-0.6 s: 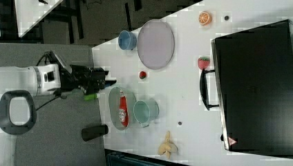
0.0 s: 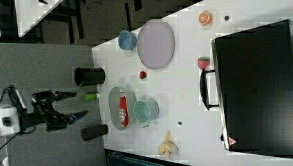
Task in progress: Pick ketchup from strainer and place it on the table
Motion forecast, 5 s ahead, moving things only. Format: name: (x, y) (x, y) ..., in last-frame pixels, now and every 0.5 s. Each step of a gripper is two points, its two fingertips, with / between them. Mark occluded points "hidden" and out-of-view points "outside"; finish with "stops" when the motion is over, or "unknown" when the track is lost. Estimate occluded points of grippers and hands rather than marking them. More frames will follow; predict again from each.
red ketchup bottle: (123, 109) (123, 109) (123, 109) (123, 109) (123, 109) (123, 109) (122, 108) (121, 107) (113, 102) (100, 94) (98, 84)
robot gripper: (76, 94)/(88, 112) (78, 106)/(88, 117) (80, 118)/(88, 122) (97, 121)/(106, 122) (114, 120)/(123, 121) (120, 119)/(128, 118) (120, 118)/(128, 117) (121, 116)/(128, 116) (113, 112)/(120, 111) (101, 106)/(108, 106) (98, 98)/(105, 97)

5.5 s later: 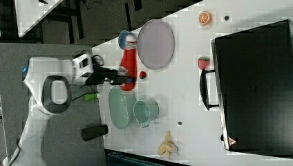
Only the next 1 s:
red ketchup bottle: (129, 65) (152, 71) (169, 77)
robot gripper: (128, 81)/(136, 80) (151, 87)/(159, 86) (168, 91)/(176, 90)

